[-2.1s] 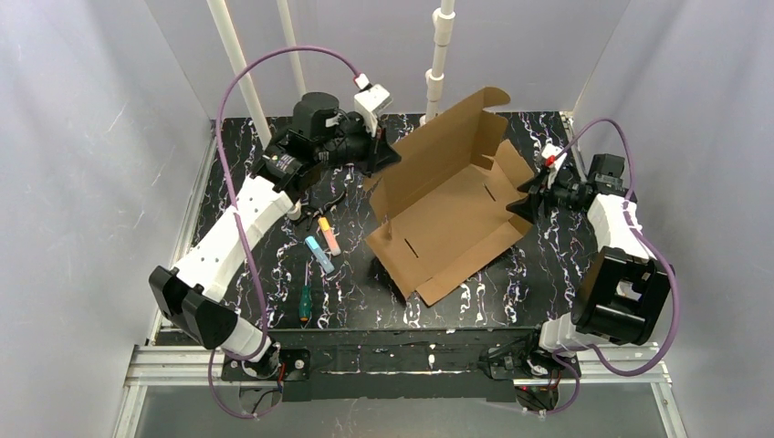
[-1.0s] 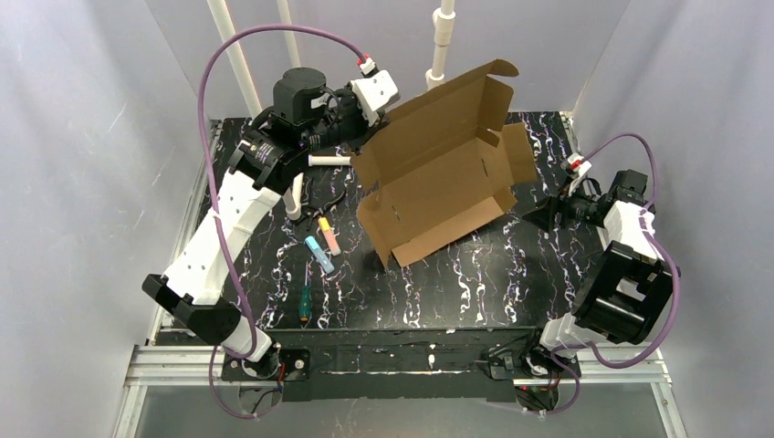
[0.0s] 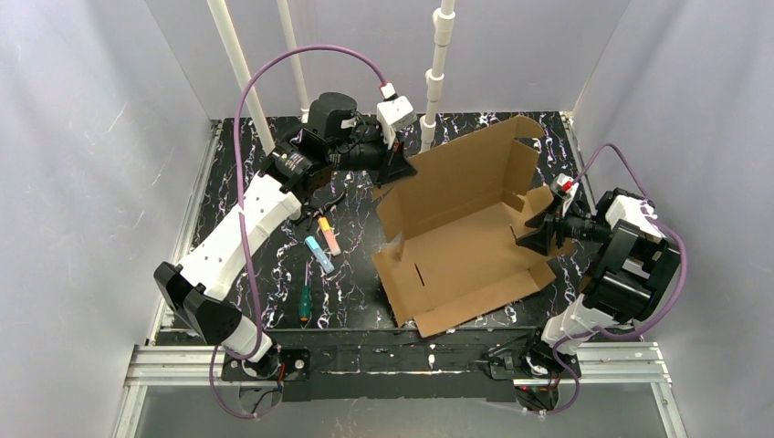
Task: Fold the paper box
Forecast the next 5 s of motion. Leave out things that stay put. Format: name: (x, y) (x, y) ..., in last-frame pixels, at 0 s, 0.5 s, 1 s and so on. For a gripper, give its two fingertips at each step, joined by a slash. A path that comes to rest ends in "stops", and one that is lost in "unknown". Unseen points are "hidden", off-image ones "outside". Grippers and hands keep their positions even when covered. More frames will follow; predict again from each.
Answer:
brown cardboard box: (464, 226) (466, 231) (466, 231) (466, 230) (465, 226) (461, 217) (457, 211) (452, 206) (446, 200) (445, 193) (437, 175)
robot's left gripper: (417, 168)/(417, 168) (418, 170)/(418, 170) (419, 170)/(419, 170) (417, 167)/(417, 167) (416, 162)/(416, 162) (409, 156)/(409, 156) (405, 154)/(405, 154) (386, 134)/(386, 134) (390, 141)/(390, 141) (398, 146)/(398, 146) (383, 117)/(383, 117)
robot's right gripper: (516, 240)/(526, 223) (512, 223)/(517, 208) (513, 215)/(517, 204) (517, 217)/(528, 202) (495, 206)/(504, 192) (499, 190)/(507, 181) (503, 183)/(503, 183) (485, 161)/(485, 161) (482, 166)/(482, 166) (486, 170)/(486, 170) (476, 139)/(476, 139)

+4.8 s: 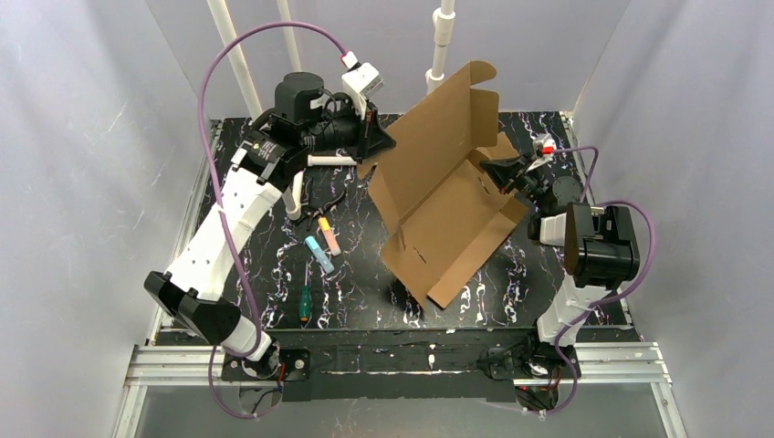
brown cardboard box: (444, 188) (429, 164) (431, 176) (432, 188) (431, 191) (420, 166) (416, 181) (416, 179) (418, 156) (418, 206) (416, 206)
robot's left gripper: (394, 138)/(394, 138) (381, 118)/(381, 118) (398, 134)/(398, 134) (402, 144)/(402, 144) (397, 131)/(397, 131) (382, 95)/(382, 95) (387, 132)/(387, 132) (377, 104)/(377, 104) (386, 108)/(386, 108) (381, 141)/(381, 141) (386, 145)/(386, 145)
robot's right gripper: (483, 161)/(483, 161) (472, 141)/(472, 141) (466, 164)/(466, 164) (473, 176)/(473, 176) (476, 163)/(476, 163) (470, 132)/(470, 132) (465, 170)/(465, 170) (467, 145)/(467, 145) (468, 151)/(468, 151) (465, 177)/(465, 177) (469, 183)/(469, 183)

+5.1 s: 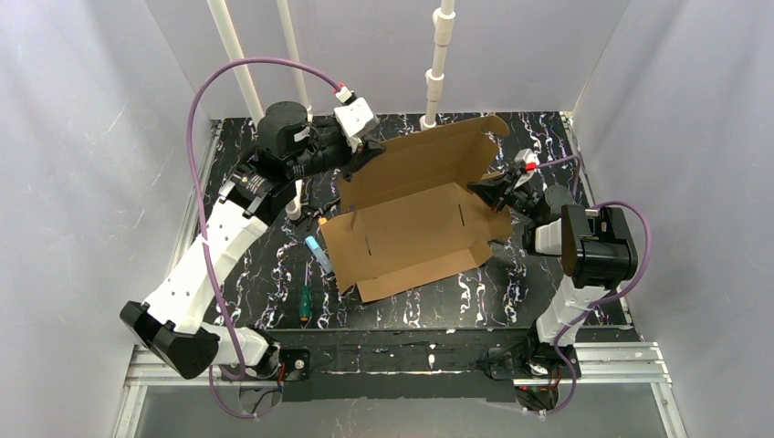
brown cardboard box: (416, 208) (427, 187) (434, 174) (430, 184) (428, 190) (432, 188) (434, 192) (436, 197) (435, 193) stops
robot's left gripper: (386, 144)/(386, 144) (380, 134)/(380, 134) (380, 133)/(380, 133) (381, 137)/(381, 137) (387, 143)/(387, 143) (394, 147)/(394, 147) (406, 165)/(406, 165) (408, 172)/(408, 172) (392, 154)/(392, 154) (395, 145)/(395, 145) (392, 138)/(392, 138)
robot's right gripper: (469, 183)/(469, 183) (471, 185)/(485, 162) (508, 188)/(525, 163) (504, 193)/(517, 177) (501, 191)/(501, 190) (498, 186)/(498, 186) (497, 188)/(497, 188) (496, 195)/(497, 194) stops

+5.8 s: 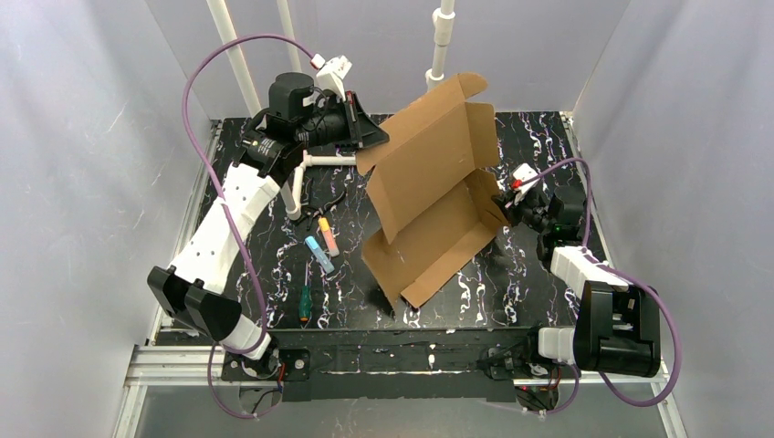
brown cardboard box: (433, 191) (434, 188) (434, 182) (429, 170) (436, 192) (431, 213) (435, 227) (438, 220) (436, 195) (425, 164) (426, 183)
robot's left gripper: (387, 135)/(387, 135) (390, 140)/(390, 140) (390, 103)/(390, 103) (396, 117)/(396, 117) (409, 146)/(409, 146) (411, 174)/(411, 174) (410, 182)/(410, 182) (409, 177)/(409, 177) (386, 139)/(386, 139) (390, 122)/(390, 122) (394, 149)/(394, 149)
robot's right gripper: (492, 196)/(493, 195) (491, 200)/(491, 200) (492, 178)/(492, 178) (487, 182)/(487, 182) (494, 195)/(495, 194) (485, 214)/(494, 205) (491, 229)/(498, 217) (492, 213)/(492, 213) (498, 185)/(498, 185) (477, 175)/(477, 175) (493, 191)/(493, 191)

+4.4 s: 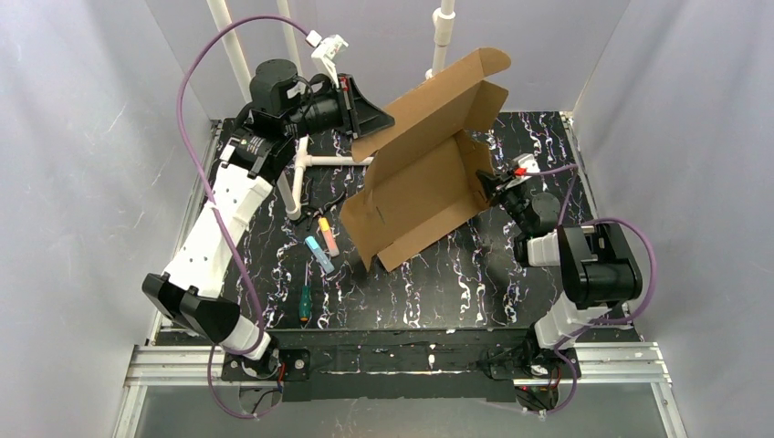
brown cardboard box: (424, 161) (426, 180) (427, 199) (429, 217) (434, 224) (435, 227) (435, 228) (436, 226) (435, 226) (430, 214) (425, 191)
robot's left gripper: (391, 116)/(391, 116) (393, 137)/(393, 137) (394, 154)/(394, 154) (392, 159)/(392, 159) (392, 162)/(392, 162) (388, 161)/(390, 162) (327, 190)/(349, 220) (366, 204)/(386, 233) (376, 187)/(392, 202) (384, 184)/(389, 189) (379, 170)/(379, 170)
robot's right gripper: (480, 170)/(480, 170) (489, 186)/(489, 186) (491, 199)/(491, 199) (481, 217)/(497, 202) (483, 161)/(500, 130) (471, 168)/(471, 168) (472, 167)/(472, 167) (473, 164)/(473, 164) (472, 165)/(472, 165) (470, 165)/(470, 165) (467, 172)/(481, 147)

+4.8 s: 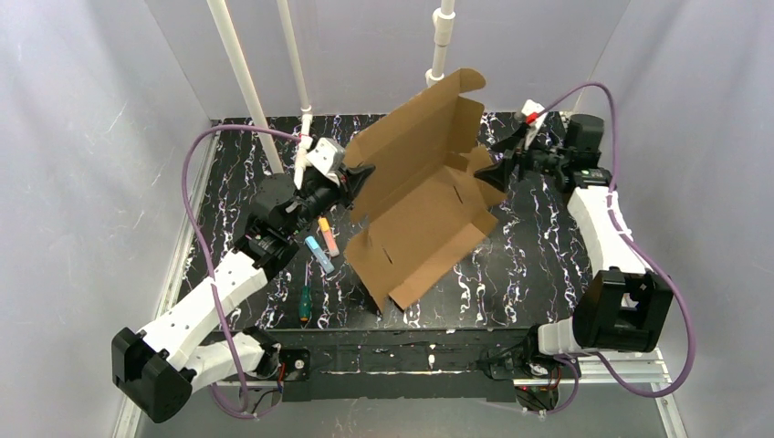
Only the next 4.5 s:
brown cardboard box: (423, 191) (428, 190) (432, 193) (438, 170) (437, 175) (436, 180) (422, 201) (414, 210) (415, 210) (420, 211)
robot's left gripper: (372, 162)/(372, 162) (375, 156)/(375, 156) (382, 165)/(382, 165) (386, 147)/(386, 147) (391, 163)/(391, 163) (386, 167)/(386, 167) (383, 176)/(383, 176) (377, 180)/(377, 180) stops
robot's right gripper: (475, 172)/(491, 147) (492, 187)/(508, 170) (487, 198)/(490, 194) (491, 173)/(491, 173) (488, 186)/(488, 186) (484, 182)/(486, 181) (486, 186)/(487, 186) (482, 193)/(482, 193) stops

